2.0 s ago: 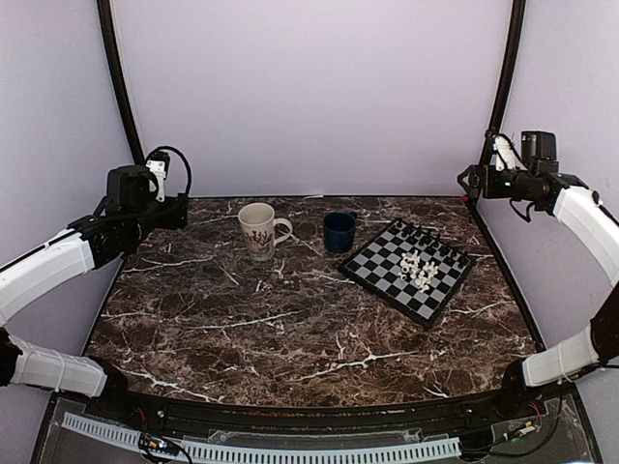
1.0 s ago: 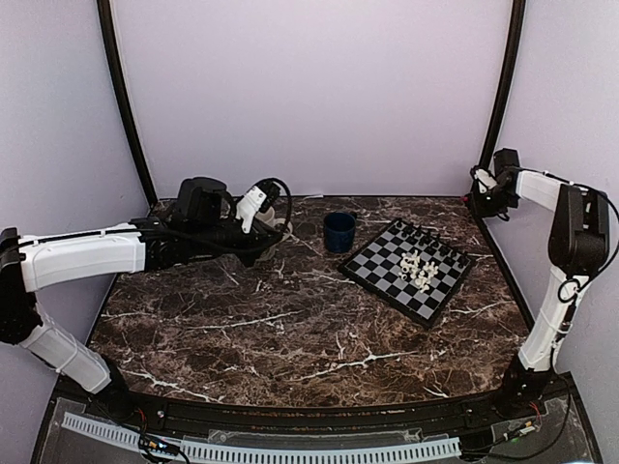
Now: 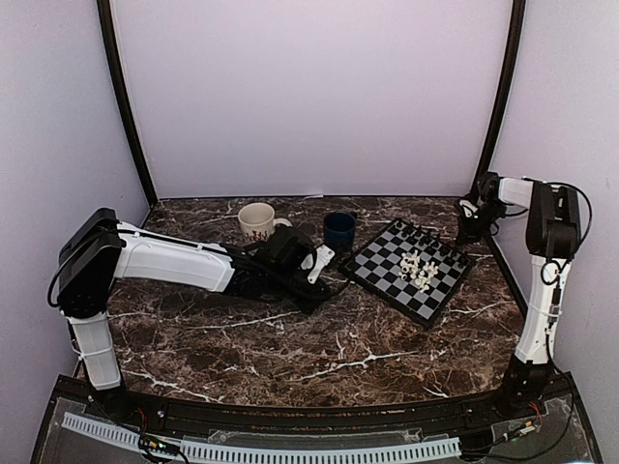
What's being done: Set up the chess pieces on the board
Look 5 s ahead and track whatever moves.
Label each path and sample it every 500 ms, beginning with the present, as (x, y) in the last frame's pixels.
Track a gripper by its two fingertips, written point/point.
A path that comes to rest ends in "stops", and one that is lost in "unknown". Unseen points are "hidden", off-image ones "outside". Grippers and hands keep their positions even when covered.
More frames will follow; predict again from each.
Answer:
black and grey chessboard: (408, 270) (404, 273) (401, 276) (396, 281) (392, 286) (387, 290) (380, 297) (372, 308) (366, 313) (360, 317) (356, 320)
white chess rook: (406, 258) (401, 261) (397, 263) (388, 265) (377, 265) (372, 262) (375, 259) (382, 266) (382, 273) (381, 280) (381, 284)
white chess pawn: (410, 261) (404, 264) (398, 268) (389, 271) (380, 275) (374, 279) (366, 285) (358, 297) (353, 301) (348, 305) (345, 307)
left gripper: (324, 300)/(328, 295) (321, 299)/(325, 294) (317, 299)/(321, 294) (316, 296)/(320, 291) (322, 292)/(325, 287) (321, 295)/(324, 290) (315, 308)/(318, 303) (304, 322)/(307, 318) (297, 325)/(301, 320) (290, 328)/(294, 323) (288, 327)/(292, 322)
right gripper: (458, 241)/(461, 244) (455, 248)/(459, 251) (452, 256)/(456, 259) (448, 263)/(451, 266) (441, 269)/(444, 272) (436, 277)/(439, 280) (431, 286)/(434, 289) (427, 293)/(429, 296) (427, 290)/(430, 293) (427, 287)/(430, 290) (425, 276)/(429, 280)

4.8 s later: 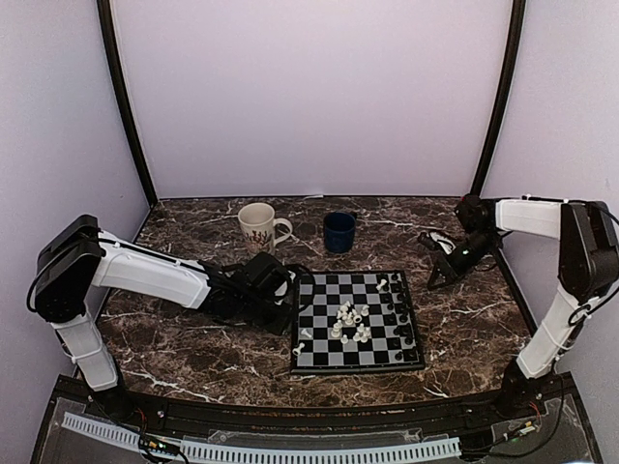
white chess rook: (381, 284) (381, 284) (381, 284) (381, 284) (381, 284) (381, 283) (381, 284) (379, 286) (373, 288) (350, 265) (342, 260)
left gripper: (286, 330)/(290, 325) (291, 324)/(295, 319) (332, 304)/(336, 298) (365, 291)/(369, 284) (375, 291)/(378, 283) (379, 288)/(380, 282) (378, 288)/(379, 283) (376, 289)/(377, 284) (369, 291)/(371, 286) (347, 268)/(349, 264) (339, 262)/(341, 257)
right gripper: (427, 285)/(430, 288) (422, 263)/(426, 267) (423, 257)/(427, 261) (425, 255)/(429, 259) (427, 254)/(430, 258) (427, 254)/(430, 258) (426, 255)/(430, 258) (426, 256)/(430, 259) (425, 257)/(429, 261) (419, 249)/(423, 255) (376, 250)/(381, 256)

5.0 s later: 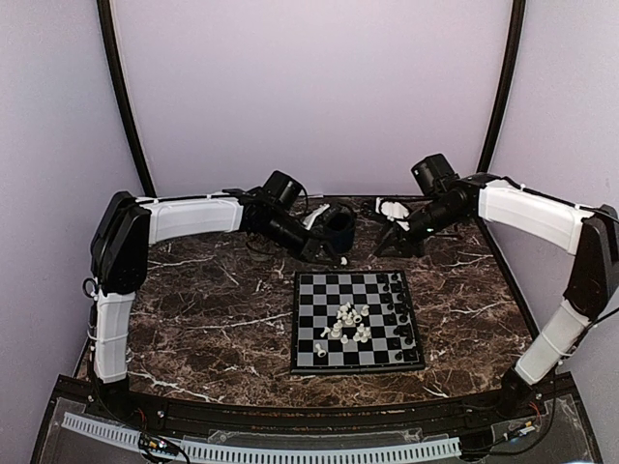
white chess rook: (341, 260) (343, 260) (345, 259) (347, 256) (348, 255) (348, 255) (336, 291) (308, 322) (303, 321) stops
white chess pawn: (345, 307) (345, 307) (345, 307) (345, 307) (345, 307) (345, 307) (346, 306) (341, 299) (329, 300) (323, 304) (322, 309)
left gripper: (339, 262)/(340, 257) (339, 262)/(341, 257) (338, 262)/(340, 257) (323, 265)/(326, 256) (327, 264)/(330, 255) (344, 260)/(346, 252) (344, 256)/(347, 249) (327, 257)/(330, 251) (307, 294)/(312, 287) (297, 318)/(305, 311) (299, 327)/(309, 319)
right gripper: (373, 250)/(378, 256) (357, 254)/(362, 260) (344, 257)/(348, 264) (347, 255)/(351, 261) (349, 255)/(352, 260) (349, 256)/(351, 262) (363, 253)/(364, 265) (409, 254)/(406, 269) stops

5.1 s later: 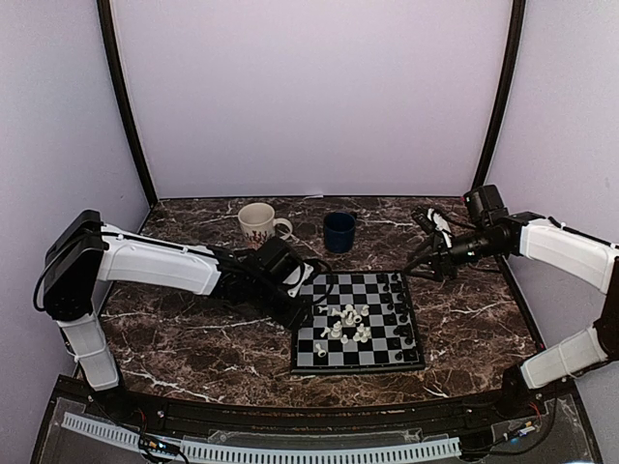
white chess rook: (302, 323) hidden hidden (305, 323) (303, 313) (303, 303) (305, 303) hidden hidden (316, 296) (318, 266)
white chess pawn: (322, 309) (323, 309) (323, 308) (322, 304) (325, 300) hidden hidden hidden hidden hidden (340, 298)
left gripper: (299, 328)/(309, 320) (300, 328)/(310, 322) (301, 331)/(310, 325) (301, 330)/(308, 324) (299, 316)/(303, 311) (299, 305)/(302, 300) (301, 306)/(304, 301) (301, 305)/(304, 301) (302, 304)/(305, 299) (295, 301)/(300, 291) (293, 283)/(302, 272)
right gripper: (407, 258)/(403, 272) (407, 259)/(403, 273) (407, 260)/(403, 274) (406, 259)/(402, 274) (380, 275)/(381, 288) (338, 294)/(342, 306) (311, 300)/(316, 310) (308, 302)/(312, 310) (308, 303)/(311, 309) (315, 296)/(317, 301) (319, 265)/(320, 270)

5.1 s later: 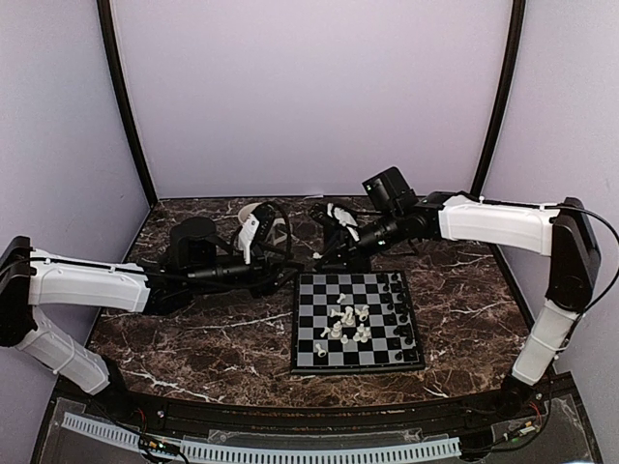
white chess rook: (318, 256) (318, 256) hidden hidden (318, 259) (310, 279) (306, 280) (307, 278) hidden (307, 278) (307, 278)
left gripper: (293, 276)/(304, 266) (311, 265)/(317, 255) (315, 261)/(319, 254) (318, 260)/(320, 254) (316, 261)/(318, 256) (308, 281)/(312, 276) (303, 283)/(308, 278) (304, 282)/(310, 277) (303, 279)/(313, 271) (303, 262)/(315, 250) (304, 258)/(316, 244)
right gripper: (319, 255)/(320, 260) (319, 255)/(320, 260) (319, 255)/(320, 260) (320, 253)/(320, 264) (360, 250)/(358, 268) (376, 261)/(372, 281) (374, 263)/(370, 283) (374, 263)/(370, 283) (375, 258)/(371, 281) (381, 249)/(380, 267) (393, 247)/(394, 254)

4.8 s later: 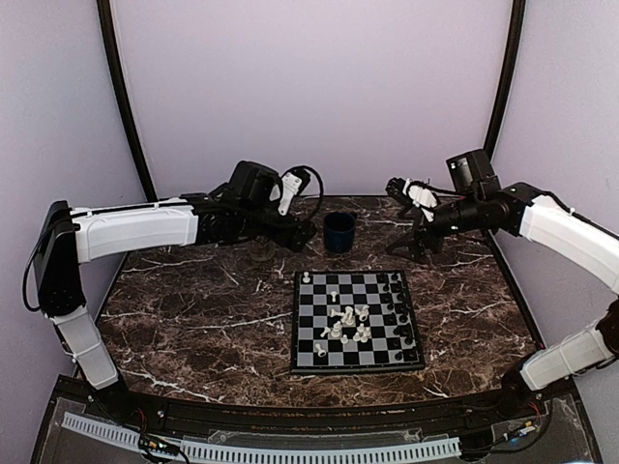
left gripper: (302, 246)/(314, 232) (307, 275)/(319, 263) (304, 296)/(316, 285) (284, 302)/(295, 289) (274, 309)/(284, 296) (268, 309)/(279, 295) (267, 309)/(278, 296) (268, 309)/(279, 296) (270, 310)/(280, 297) stops
right gripper: (389, 246)/(391, 253) (398, 249)/(400, 255) (396, 258)/(398, 264) (362, 269)/(367, 274) (343, 276)/(351, 281) (337, 292)/(344, 296) (335, 296)/(343, 301) (334, 295)/(341, 300) stops

